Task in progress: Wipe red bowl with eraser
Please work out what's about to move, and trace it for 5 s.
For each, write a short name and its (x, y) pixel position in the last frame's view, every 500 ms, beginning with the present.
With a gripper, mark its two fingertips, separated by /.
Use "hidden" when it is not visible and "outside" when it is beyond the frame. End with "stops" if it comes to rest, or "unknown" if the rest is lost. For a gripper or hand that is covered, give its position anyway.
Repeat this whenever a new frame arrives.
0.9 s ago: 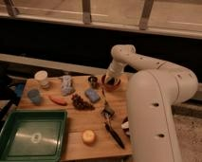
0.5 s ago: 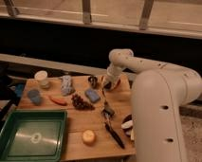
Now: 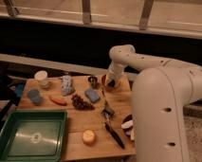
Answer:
black eraser: (111, 84) (106, 81) (109, 86) (112, 82) (112, 82) (111, 84) (111, 81) (109, 83) (108, 88) (109, 85) (108, 82)
robot's right gripper: (112, 85)/(113, 85) (107, 82)/(108, 82) (108, 88)/(109, 88) (115, 84)/(116, 84) (111, 83)/(113, 83) (111, 88)/(112, 88) (114, 82)/(115, 82) (110, 82)/(112, 82) (109, 90)/(110, 90) (112, 86)/(113, 86) (109, 82)/(111, 82)

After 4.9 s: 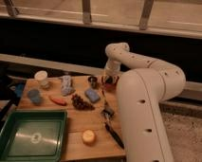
black eraser: (109, 80) (106, 86) (110, 87) (112, 81) (110, 80) (107, 81) (104, 82) (100, 82) (100, 87) (107, 85) (113, 80)
robot's right gripper: (110, 82)/(111, 82) (107, 88)/(108, 88) (110, 89)/(111, 89) (115, 82)/(116, 82) (110, 83)/(111, 83) (107, 91)/(108, 91) (106, 86)/(108, 86) (101, 82)/(102, 82) (100, 90)/(101, 90) (108, 87)/(109, 87) (115, 81)/(116, 81)

